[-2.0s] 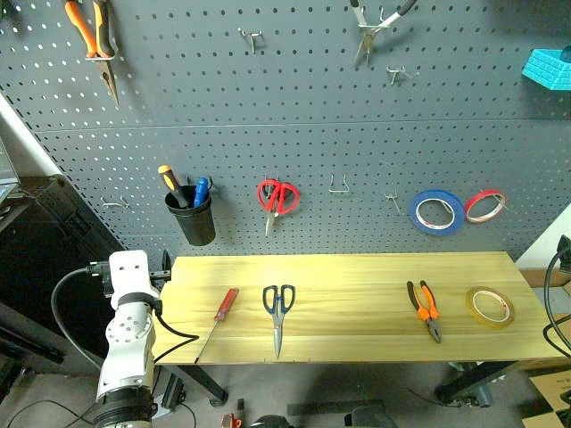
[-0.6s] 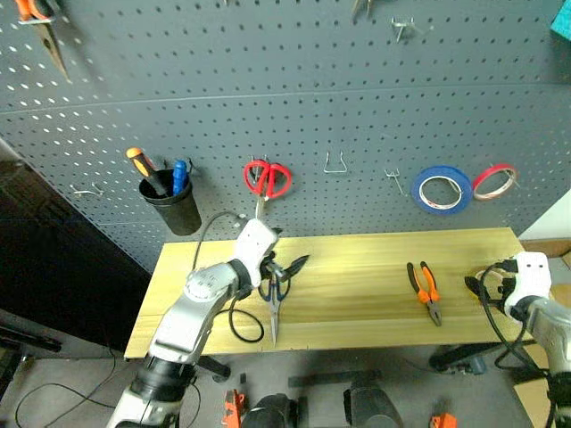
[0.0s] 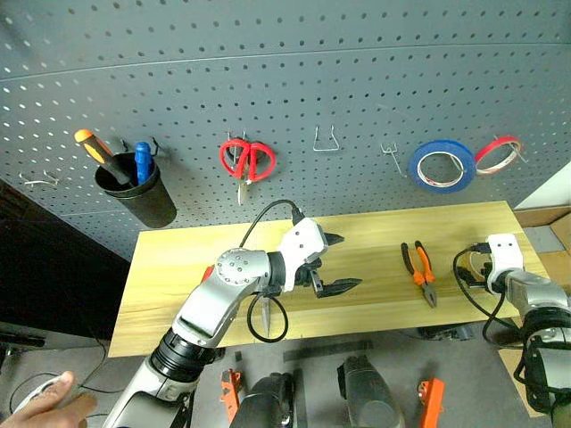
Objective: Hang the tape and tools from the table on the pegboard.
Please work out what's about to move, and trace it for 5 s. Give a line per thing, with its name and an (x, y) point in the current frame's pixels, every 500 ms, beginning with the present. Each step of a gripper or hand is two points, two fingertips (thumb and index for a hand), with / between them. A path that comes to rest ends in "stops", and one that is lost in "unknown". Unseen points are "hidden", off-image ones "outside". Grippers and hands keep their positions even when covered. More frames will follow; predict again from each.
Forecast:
yellow tape roll: (488, 262) (486, 263) (483, 258) (478, 251) (417, 178) (386, 164) (376, 157) (372, 159) (368, 156) (363, 158) (362, 159)
orange and black pliers: (420, 272) (422, 272) (422, 270) (420, 267) (419, 267) (416, 266) (410, 262) (406, 259) (406, 258) (403, 252) (355, 189)
blue-handled scissors: (266, 291) (267, 289) (266, 287) (264, 285) (263, 286) (260, 286) (257, 286) (252, 288) (249, 288) stops
red-handled screwdriver: (196, 299) hidden hidden hidden hidden hidden (187, 301) hidden hidden (180, 308) (180, 305)
left gripper: (344, 239)/(362, 281) (337, 241)/(354, 284) (330, 233)/(348, 275) (325, 222)/(344, 265) (303, 219)/(324, 259) (306, 222)/(324, 266) (309, 248)/(313, 296) (317, 255)/(319, 304) (317, 256)/(320, 304) (300, 249)/(307, 295) (262, 225)/(281, 262)
right gripper: (458, 271)/(486, 269) (459, 269)/(478, 269) (456, 268)/(469, 267) (451, 266)/(461, 264) (383, 198)/(396, 193) (366, 199)/(381, 193) (389, 266)/(419, 259) (395, 262)/(423, 259) (395, 258)/(419, 256) (396, 254)/(413, 252) (343, 198)/(364, 202)
human hand: (70, 374)/(95, 399) (87, 367)/(102, 396) outside outside outside outside outside outside outside outside outside

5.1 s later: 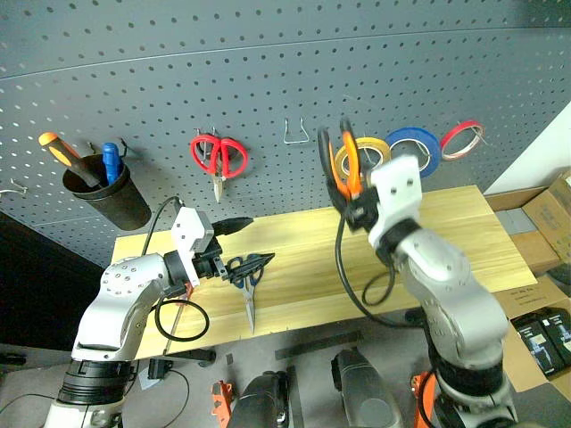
orange and black pliers: (344, 174) (295, 77) (276, 79) (287, 112) (293, 117) (299, 116) (309, 116) stops
blue-handled scissors: (247, 286) (243, 286) (243, 286) (243, 284) (243, 284) (248, 282) (252, 281) (249, 280) (250, 269) (258, 244) (243, 188)
red-handled screwdriver: (180, 305) (177, 305) (177, 303) (179, 300) (180, 298) (184, 293) (189, 290) (190, 289) (190, 289) hidden (188, 292)
left gripper: (253, 219)/(276, 254) (235, 201)/(265, 232) (232, 193)/(264, 223) (237, 189)/(269, 218) (237, 208)/(271, 231) (234, 282)/(269, 285) (237, 292)/(267, 291) (241, 291)/(260, 290) (242, 279)/(250, 280) (248, 259)/(256, 263) (238, 206)/(246, 211)
right gripper: (330, 185)/(352, 189) (280, 93)/(302, 102) (263, 96)/(283, 105) (276, 134)/(296, 137) (278, 176)/(308, 166) (286, 260)/(308, 228) (291, 277)/(310, 242) (297, 279)/(315, 244) (308, 272)/(328, 236) (329, 251)/(351, 212) (328, 255)/(347, 212)

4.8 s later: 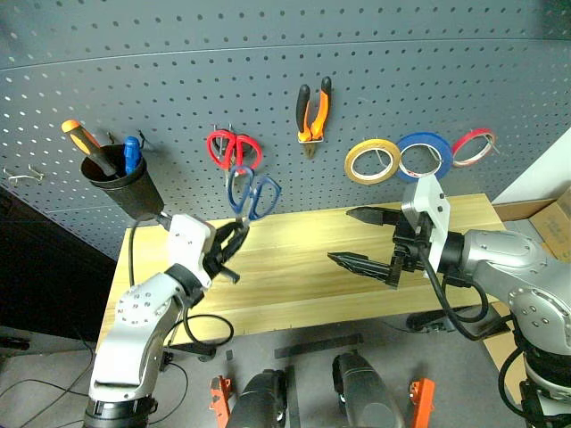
yellow tape roll: (372, 161) (370, 161) (372, 161) (373, 161) (373, 161) (371, 160) (369, 160) (368, 160) (371, 165) (374, 173) (372, 187)
orange and black pliers: (312, 116) (311, 116) (313, 116) (315, 116) (315, 116) (310, 117) (309, 117) (309, 117) (315, 121) (321, 129) (321, 144)
blue-handled scissors: (248, 204) (236, 164) (233, 167) (240, 170) (237, 166) (236, 167) (233, 168) (229, 168) (238, 169) (247, 173) (252, 184)
red-handled screwdriver: (187, 292) (188, 292) (189, 292) (190, 292) (190, 292) (188, 291) (186, 291) (182, 289) (172, 220) (140, 128) (115, 114)
left gripper: (241, 222)/(249, 226) (234, 183)/(242, 189) (229, 189)/(237, 195) (236, 191)/(243, 197) (221, 194)/(257, 208) (176, 282)/(215, 284) (166, 296)/(196, 298) (177, 294)/(186, 295) (166, 224)/(179, 226) (132, 133)/(153, 136) (107, 122)/(128, 124)
right gripper: (327, 255)/(346, 212) (328, 254)/(347, 210) (329, 256)/(347, 213) (327, 252)/(346, 210) (323, 237)/(343, 193) (305, 260)/(330, 229) (277, 274)/(303, 243) (279, 276)/(303, 240) (289, 258)/(308, 211) (298, 237)/(312, 181) (288, 226)/(298, 167)

